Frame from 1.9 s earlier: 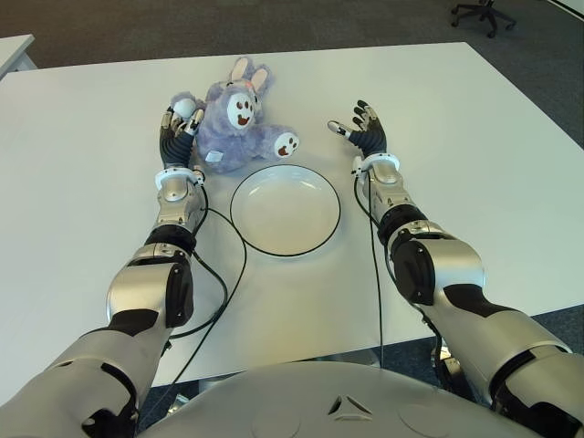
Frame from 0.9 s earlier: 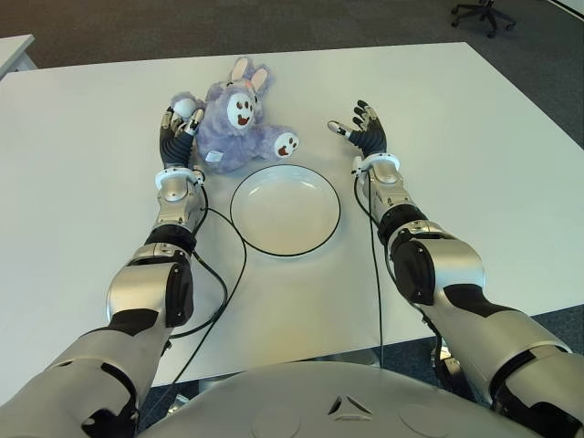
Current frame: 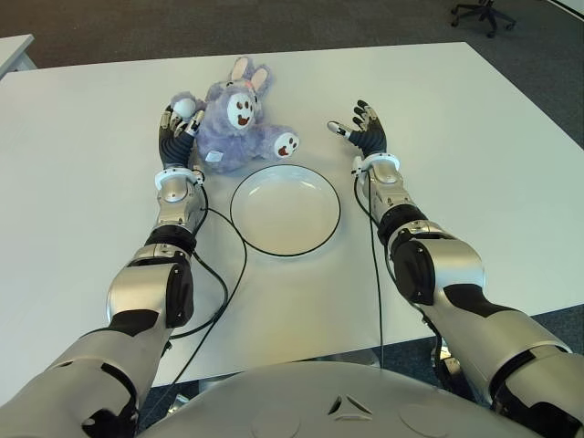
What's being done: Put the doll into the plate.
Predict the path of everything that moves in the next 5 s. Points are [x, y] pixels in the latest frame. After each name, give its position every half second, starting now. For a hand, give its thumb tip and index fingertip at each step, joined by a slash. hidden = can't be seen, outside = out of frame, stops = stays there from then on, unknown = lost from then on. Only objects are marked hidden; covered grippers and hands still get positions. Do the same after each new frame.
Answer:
left robot hand: [202, 112]/[170, 106] [202, 115]/[170, 103] [201, 113]/[169, 101] [199, 114]/[169, 107] [199, 115]/[169, 108] [200, 114]/[170, 106] [202, 114]/[172, 104] [204, 113]/[174, 101] [207, 109]/[176, 95] [211, 105]/[180, 88] [216, 101]/[184, 80]

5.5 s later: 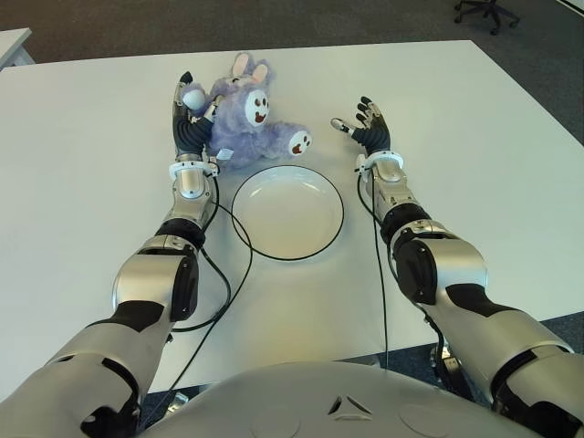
purple plush bunny: [245, 117] [244, 117] [243, 116] [241, 116] [238, 112] [238, 110] [237, 109] [236, 109] stops
left robot hand: [220, 97]/[188, 73] [217, 95]/[192, 75] [210, 93]/[198, 79] [203, 91]/[204, 83] [199, 87]/[206, 82] [198, 83]/[204, 74] [197, 81]/[201, 73] [195, 81]/[199, 75] [192, 82]/[195, 75] stops

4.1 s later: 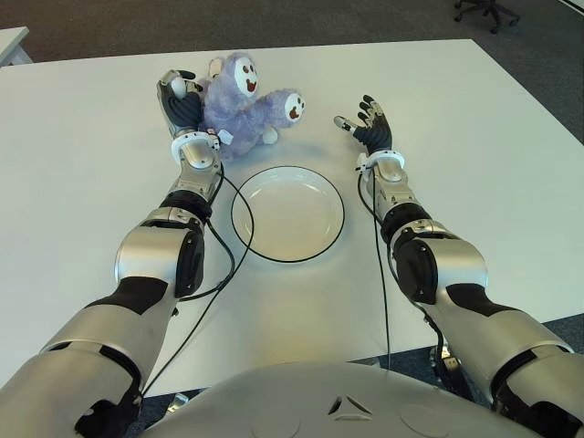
purple plush bunny: [234, 107] [234, 105] [234, 104] [235, 103] [237, 103] [237, 102] [231, 96] [219, 88] [227, 81] [240, 76] [249, 75]
left robot hand: [192, 82]/[194, 75] [192, 81]/[194, 74] [192, 81]/[194, 74] [192, 79]/[194, 73] [193, 74]/[197, 67] [196, 66]/[199, 58] [196, 49]/[200, 39] [197, 31]/[201, 20] [201, 20]/[206, 8] [210, 14]/[215, 3] [218, 10]/[222, 0]

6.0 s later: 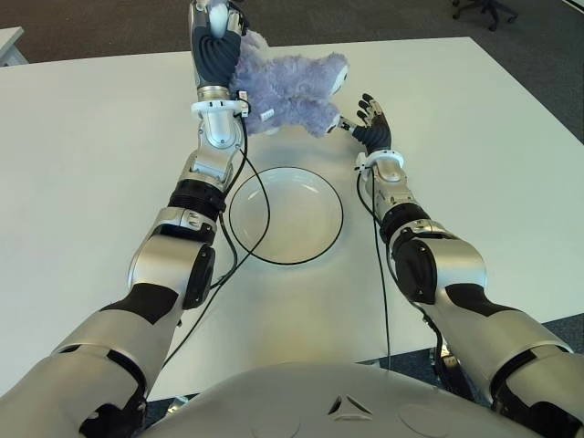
purple plush bunny: [263, 78] [264, 78] [265, 79] [265, 80] [268, 85] [269, 92] [271, 97] [268, 98] [267, 111] stops
left robot hand: [235, 13]/[237, 0] [236, 10]/[239, 0] [236, 7]/[239, 0] [236, 6]/[239, 0] [239, 11]/[244, 0] [242, 21]/[254, 1] [245, 26]/[258, 5] [243, 26]/[256, 5] [247, 26]/[262, 5] [250, 34]/[264, 12] [252, 42]/[266, 20]

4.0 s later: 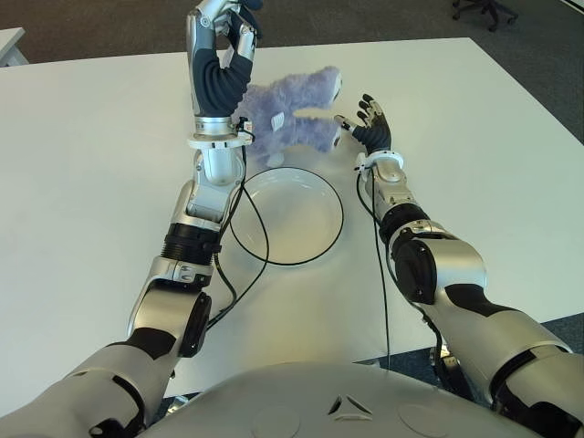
left robot hand: [247, 26]/[262, 5] [250, 34]/[264, 12] [252, 42]/[266, 20] [254, 48]/[267, 26] [250, 47]/[265, 24] [250, 43]/[262, 18] [250, 37]/[258, 9] [252, 32]/[253, 1] [255, 32]/[240, 0] [251, 27]/[232, 0] [249, 27]/[236, 0]

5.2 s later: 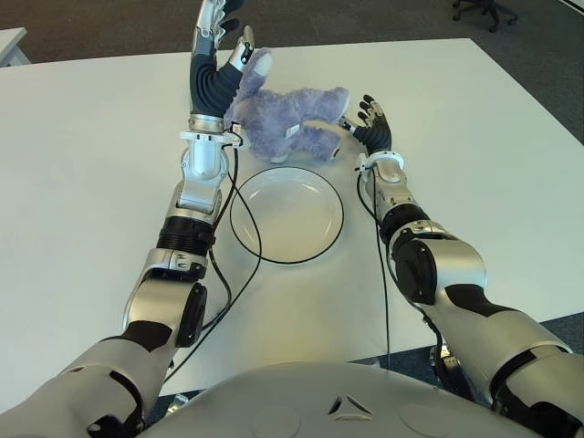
left robot hand: [248, 26]/[237, 0] [244, 26]/[230, 0] [239, 26]/[223, 0] [234, 25]/[215, 0] [228, 25]/[208, 0] [231, 27]/[212, 0] [238, 28]/[220, 0] [241, 32]/[227, 0] [243, 35]/[231, 0] [245, 38]/[234, 1] [245, 44]/[236, 5]

